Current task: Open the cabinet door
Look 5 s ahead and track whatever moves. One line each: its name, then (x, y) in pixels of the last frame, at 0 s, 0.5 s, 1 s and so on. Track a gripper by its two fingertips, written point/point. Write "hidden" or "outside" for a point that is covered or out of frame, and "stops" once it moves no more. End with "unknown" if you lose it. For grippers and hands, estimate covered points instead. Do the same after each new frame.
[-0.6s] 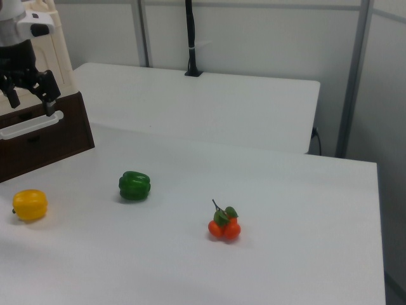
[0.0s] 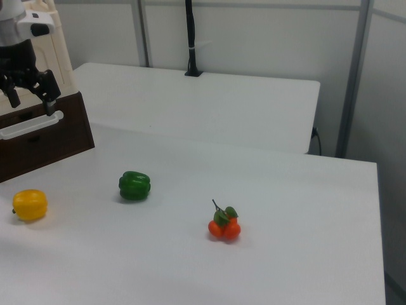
cream cabinet door: (14, 69) (14, 69) (14, 69) (14, 69) (14, 69) (14, 69) (14, 70) (14, 71) (14, 71) (19, 73) (29, 76)
gripper: (51, 114)/(19, 107) (35, 110)/outside outside outside outside outside outside outside outside outside (9, 98)/(5, 99)

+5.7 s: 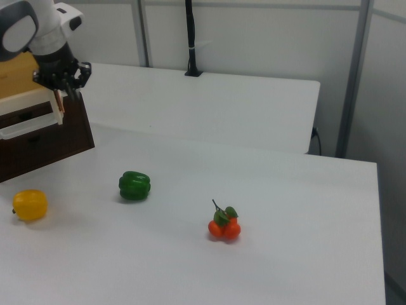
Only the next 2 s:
gripper: (79, 97)/(75, 98) (109, 103)/(91, 105) (101, 129)/(59, 126) (61, 115)/(22, 105) (48, 108)/(15, 97)

